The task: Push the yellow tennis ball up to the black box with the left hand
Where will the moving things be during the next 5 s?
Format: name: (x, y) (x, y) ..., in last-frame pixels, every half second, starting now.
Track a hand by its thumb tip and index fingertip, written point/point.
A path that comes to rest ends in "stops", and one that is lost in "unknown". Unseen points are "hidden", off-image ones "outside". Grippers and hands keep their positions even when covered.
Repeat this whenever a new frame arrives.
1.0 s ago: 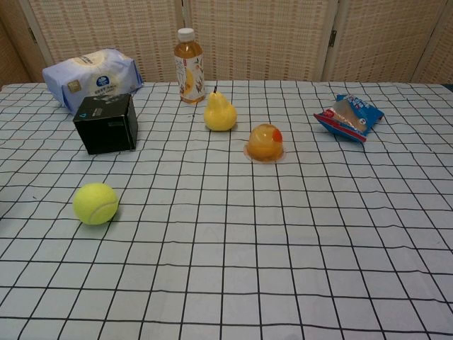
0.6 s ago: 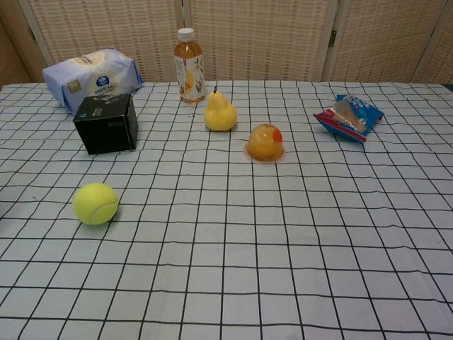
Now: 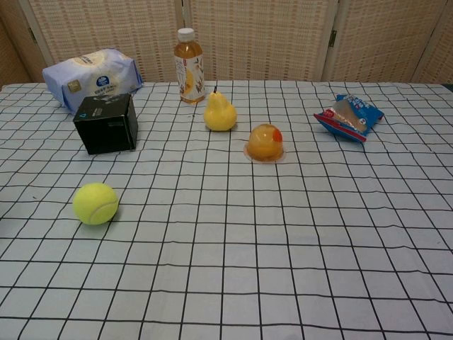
yellow tennis ball: (96, 204) (96, 204) (96, 204) (96, 204) (96, 204) (96, 204) (96, 203) (96, 196) (93, 184) (96, 177) (99, 173)
left robot hand: outside outside (0, 262)/(1, 254) (25, 256)/(21, 259) (40, 254)/(34, 259) (49, 254)/(44, 258) (57, 253)/(51, 258) (67, 245)/(61, 249) (70, 234)/(65, 236) (71, 224)/(66, 226) (84, 218)/(79, 221)

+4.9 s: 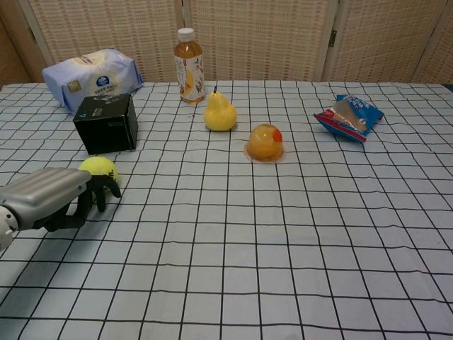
yellow tennis ball: (98, 175) (104, 167) (106, 162) (103, 157) (97, 152) (96, 148) (96, 145) (99, 138) (105, 129) (108, 125) (108, 124)
left robot hand: (81, 220)/(76, 222) (91, 211)/(87, 213) (99, 201)/(96, 203) (105, 190)/(101, 193) (98, 186)/(94, 187) (91, 180)/(88, 178) (95, 170)/(106, 163) (104, 170)/(126, 151) (109, 174)/(132, 147) (94, 169)/(110, 142) (57, 155)/(55, 130)

